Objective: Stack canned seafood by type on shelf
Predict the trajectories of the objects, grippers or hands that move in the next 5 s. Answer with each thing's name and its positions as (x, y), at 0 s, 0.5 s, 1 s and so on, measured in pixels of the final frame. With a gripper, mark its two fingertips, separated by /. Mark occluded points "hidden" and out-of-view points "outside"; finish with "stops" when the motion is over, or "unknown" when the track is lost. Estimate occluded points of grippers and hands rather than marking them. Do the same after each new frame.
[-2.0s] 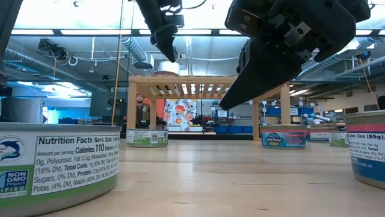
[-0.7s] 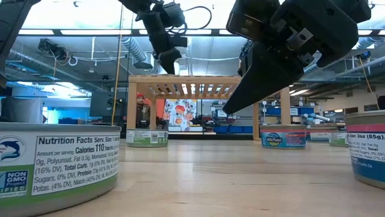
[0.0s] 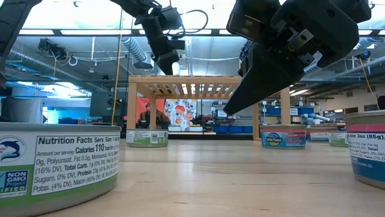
robot's left gripper: (172, 79)/(172, 79) (174, 78)/(174, 78) (179, 83)/(179, 83) (178, 81)/(178, 81) (184, 60)/(184, 60) (184, 45)/(184, 45) (187, 39)/(187, 39) (188, 31)/(188, 31) (174, 24)/(174, 24) (163, 16)/(163, 16) (163, 15)/(163, 15)
robot's right gripper: (228, 112)/(227, 112) (228, 112)/(227, 112) (228, 112)/(227, 112) (228, 113)/(228, 113) (215, 102)/(215, 102) (212, 98)/(212, 98) (205, 89)/(205, 90) (203, 87)/(203, 87) (201, 84)/(201, 85) (196, 76)/(196, 77) (192, 69)/(192, 70)

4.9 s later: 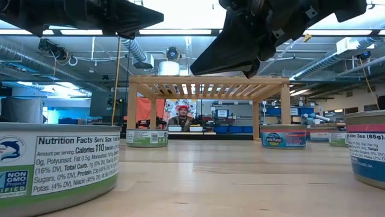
robot's left gripper: (163, 16)/(163, 16) (163, 15)/(163, 15) (163, 16)/(162, 16) (163, 16)/(162, 16) (162, 16)/(162, 16) (163, 39)/(162, 39) (154, 48)/(154, 48) stops
robot's right gripper: (193, 71)/(193, 72) (191, 68)/(192, 69) (191, 68)/(191, 69) (191, 68)/(192, 69) (191, 68)/(192, 69) (191, 68)/(191, 69) (191, 68)/(191, 69) (190, 66)/(190, 68) (190, 64)/(190, 64) (220, 57)/(220, 58) (280, 65)/(279, 66)

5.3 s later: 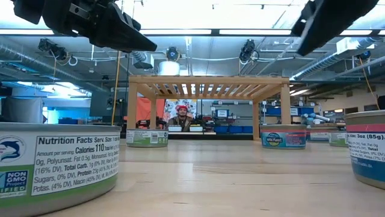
green-labeled tuna can: (147, 138) (147, 138) (147, 138) (147, 138) (148, 138) (151, 138) (168, 128) (176, 131) (182, 137) (185, 141) (186, 140)
robot's left gripper: (155, 47)/(154, 47) (155, 47)/(155, 47) (153, 93)/(152, 93) (146, 120)/(146, 123) (143, 131)/(141, 135) (148, 130)/(148, 131) (171, 104)/(171, 104) (183, 85)/(183, 85) (190, 97)/(190, 97) (185, 108)/(185, 108) (184, 132)/(184, 132)
robot's right gripper: (306, 54)/(305, 55) (350, 73)/(349, 74) (352, 94)/(350, 95) (346, 93)/(345, 93) (345, 91)/(344, 92) (343, 90)/(341, 91) (341, 88)/(339, 89) (306, 61)/(304, 63) (282, 64)/(281, 67) (261, 70)/(260, 73) (212, 147)/(212, 147)

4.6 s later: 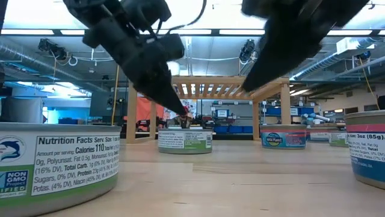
green-labeled tuna can: (185, 141) (187, 140) (184, 128) (179, 123) (173, 123) (167, 123) (156, 123) (158, 123) (167, 121) (174, 112) (195, 65)
robot's left gripper: (184, 115)/(184, 115) (183, 137)/(183, 137) (182, 141)/(182, 141) (181, 140)/(181, 140) (178, 126)/(178, 126) (170, 120)/(170, 120) (172, 114)/(172, 114) (174, 112)/(174, 112) (174, 111)/(174, 111) (182, 98)/(182, 98) (173, 95)/(173, 95)
robot's right gripper: (241, 93)/(241, 94) (204, 145)/(204, 145) (194, 101)/(194, 101) (194, 97)/(194, 97) (199, 95)/(200, 97) (194, 77)/(199, 88) (177, 64)/(186, 78) (161, 94)/(173, 101) (168, 103)/(175, 107) (178, 98)/(181, 99) (198, 48)/(198, 48)

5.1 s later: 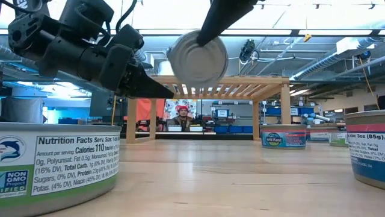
green-labeled tuna can: (198, 58) (208, 38) (217, 43) (227, 52) (238, 62) (241, 73) (242, 81) stops
robot's right gripper: (202, 45)/(201, 43) (210, 33)/(208, 27) (217, 42)/(216, 34) (226, 52)/(225, 44) (235, 62)/(234, 56) (238, 71)/(238, 65) (243, 81)/(242, 75) (243, 85)/(242, 78) (241, 86)/(239, 78) (239, 79)/(238, 72) (231, 61)/(232, 60)

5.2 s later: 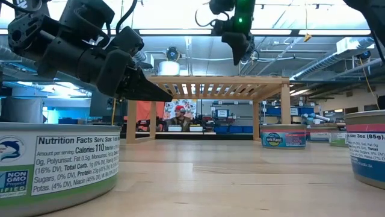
robot's left gripper: (171, 99)/(171, 99) (171, 99)/(171, 99) (171, 99)/(171, 99) (172, 95)/(172, 95) (173, 94)/(173, 94) (173, 94)/(173, 94) (173, 93)/(173, 93) (166, 104)/(166, 104) (142, 94)/(142, 94) (138, 84)/(138, 84) (133, 85)/(133, 85)
robot's right gripper: (236, 67)/(236, 66) (241, 80)/(241, 79) (239, 82)/(240, 82) (223, 45)/(223, 45) (221, 33)/(221, 33) (224, 47)/(224, 48) (224, 46)/(224, 47) (224, 46)/(224, 47) (222, 42)/(222, 44) stops

